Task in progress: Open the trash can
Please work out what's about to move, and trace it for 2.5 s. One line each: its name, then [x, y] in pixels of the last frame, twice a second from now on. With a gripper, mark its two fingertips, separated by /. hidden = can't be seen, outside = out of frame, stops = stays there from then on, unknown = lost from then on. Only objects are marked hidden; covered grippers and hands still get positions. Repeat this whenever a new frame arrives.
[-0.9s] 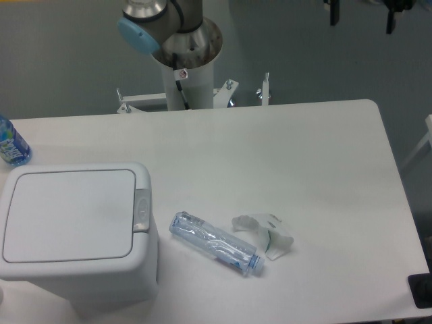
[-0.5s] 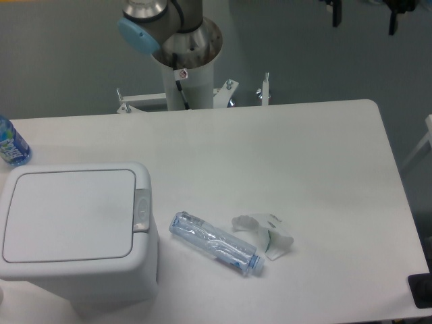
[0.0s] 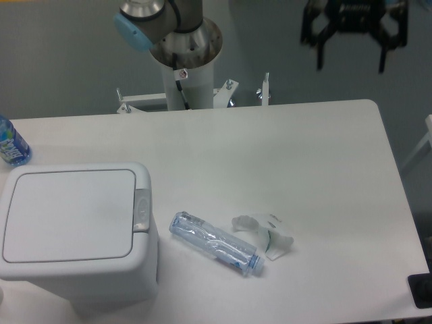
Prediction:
gripper: [383, 63]/[327, 59] [302, 146]/[247, 153] [243, 182]/[194, 189] [211, 202]/[161, 206] [202, 205]/[151, 209] [200, 207]/[150, 211]

